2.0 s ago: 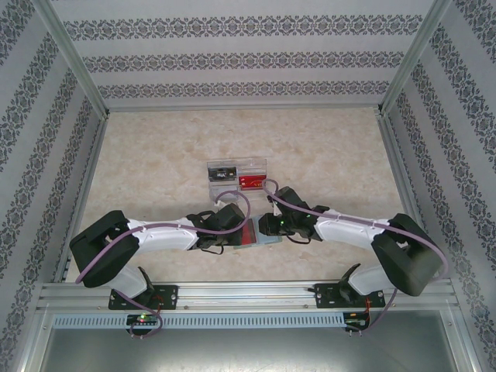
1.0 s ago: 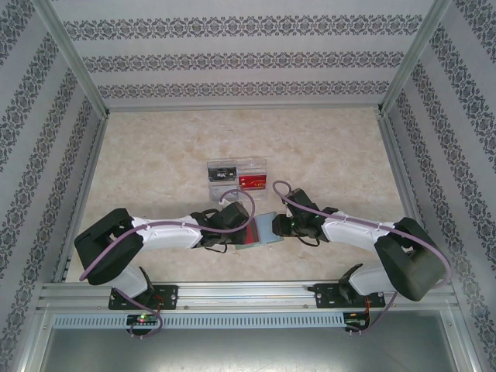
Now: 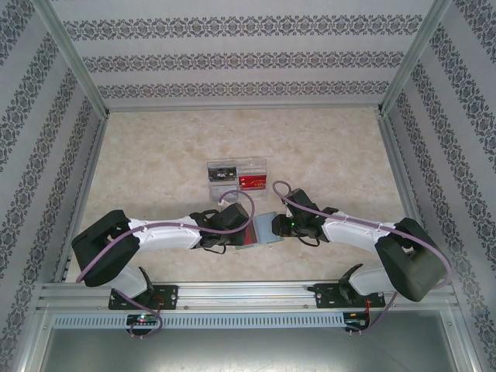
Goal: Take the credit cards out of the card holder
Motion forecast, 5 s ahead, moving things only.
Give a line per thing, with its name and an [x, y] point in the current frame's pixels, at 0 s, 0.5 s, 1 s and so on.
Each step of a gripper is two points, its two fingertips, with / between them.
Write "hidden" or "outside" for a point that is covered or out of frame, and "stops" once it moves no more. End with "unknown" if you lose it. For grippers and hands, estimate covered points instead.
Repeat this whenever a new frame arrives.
robot's right gripper: [275, 228]/[281, 228] [275, 228]/[281, 228] [274, 228]/[281, 228] [270, 224]/[276, 224] [270, 220]/[277, 219] [261, 227]/[265, 226] [257, 229]/[261, 229] [256, 229]/[260, 229] [256, 229]/[258, 229] [258, 228]/[259, 228] [262, 227]/[262, 227]

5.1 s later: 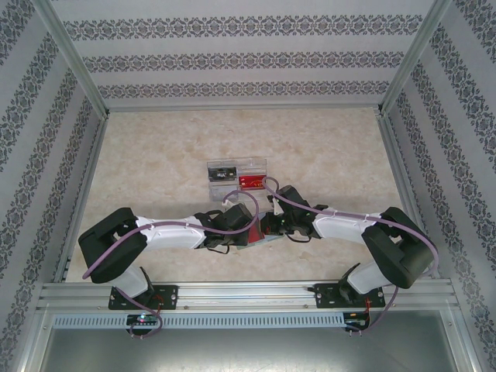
red credit card: [254, 229] [254, 229] [253, 229] [254, 228] [256, 228] [256, 228] [256, 228] [261, 224] [269, 215] [273, 205] hidden
robot's left gripper: [243, 235]/[243, 235] [243, 235]/[243, 235] [243, 235]/[243, 235] [243, 235]/[244, 235] [243, 235]/[243, 235] [243, 235]/[243, 235] [243, 235]/[243, 235] [243, 235]/[243, 235] [243, 235]/[243, 235] [223, 221]/[240, 221] [174, 227]/[195, 224]
robot's right gripper: [262, 227]/[262, 227] [260, 227]/[263, 227] [259, 228]/[262, 228] [261, 227]/[261, 227] [264, 225]/[265, 225] [260, 226]/[264, 226] [261, 226]/[261, 226] [268, 224]/[268, 224] [276, 215]/[277, 215] [267, 198]/[267, 198] [255, 197]/[255, 196]

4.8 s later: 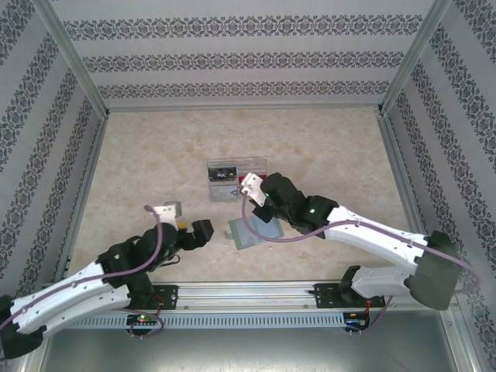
robot's left gripper: [187, 225]/[211, 223] [168, 233]/[189, 230] [167, 234]/[188, 232] [165, 235]/[187, 232] [164, 236]/[186, 232] [162, 236]/[185, 233] [162, 237]/[185, 233] [162, 237]/[185, 233] [162, 237]/[185, 233] [163, 237]/[188, 234] [175, 212]/[205, 210]
robot's right gripper: [254, 195]/[254, 195] [259, 190]/[259, 190] [256, 184]/[256, 183] [253, 181]/[253, 180] [254, 182]/[254, 182] [255, 177]/[256, 171] [255, 180]/[258, 167] [257, 181]/[260, 168] [257, 177]/[263, 164] [273, 172]/[300, 158] [307, 177]/[337, 176]

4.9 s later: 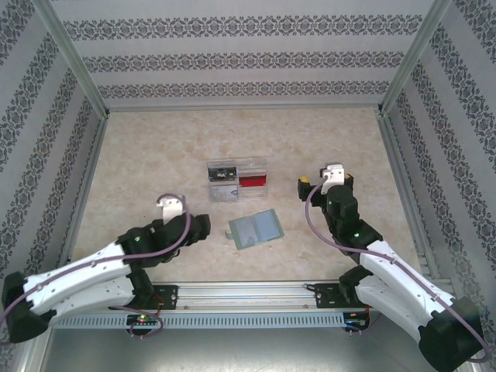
robot's left gripper: [174, 220]/[203, 218] [182, 207]/[212, 204] [221, 222]/[239, 219] [234, 228]/[248, 225] [233, 231]/[245, 229] [234, 233]/[245, 230] [241, 233]/[252, 231] [241, 232]/[261, 229] [236, 230]/[262, 227] [237, 230]/[246, 229] [232, 234]/[237, 233]
robot's right gripper: [305, 177]/[335, 174] [307, 179]/[336, 181] [277, 206]/[298, 206] [277, 222]/[284, 222] [273, 224]/[279, 225] [272, 226]/[277, 226] [272, 226]/[277, 226] [272, 226]/[277, 226] [270, 226]/[278, 226] [273, 217]/[280, 217] [255, 223]/[259, 223]

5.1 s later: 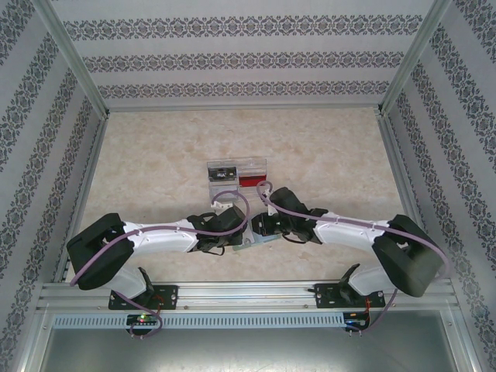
white credit card: [245, 232] [246, 232] [247, 232] [248, 231] [252, 230] [258, 228] [257, 228] [259, 226] [274, 217] [267, 202] hidden
robot's left gripper: [232, 234]/[238, 233] [234, 235]/[238, 235] [235, 235]/[237, 235] [236, 235]/[237, 235] [236, 235]/[237, 235] [236, 235]/[237, 235] [236, 235]/[237, 235] [236, 235]/[237, 235] [236, 235]/[236, 235] [210, 220]/[236, 217] [168, 230]/[191, 224]
robot's right gripper: [253, 225]/[257, 224] [252, 229]/[255, 229] [252, 230]/[255, 230] [253, 230]/[253, 230] [257, 226]/[258, 226] [262, 225]/[266, 225] [259, 226]/[263, 226] [263, 223]/[264, 223] [279, 214]/[279, 214] [273, 200]/[273, 199] [242, 191]/[243, 191]

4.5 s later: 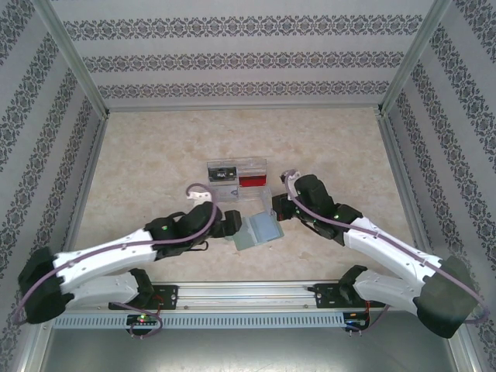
white credit card: [267, 202] hidden hidden hidden hidden hidden hidden [222, 191] stops
robot's left gripper: [211, 220]/[237, 218] [168, 230]/[191, 224] [158, 236]/[181, 230] [157, 236]/[180, 230] [156, 236]/[180, 230] [156, 236]/[180, 230] [156, 236]/[180, 230] [156, 236]/[180, 230] [156, 236]/[180, 230] [157, 236]/[180, 230] [162, 221]/[191, 217]
robot's right gripper: [273, 200]/[273, 200] [243, 192]/[243, 191] [225, 188]/[225, 188] [222, 190]/[222, 190] [224, 193]/[224, 192] [225, 193]/[225, 187] [224, 195]/[226, 183] [226, 195]/[227, 183] [227, 186]/[229, 175] [229, 186]/[233, 174] [259, 174]/[277, 160]

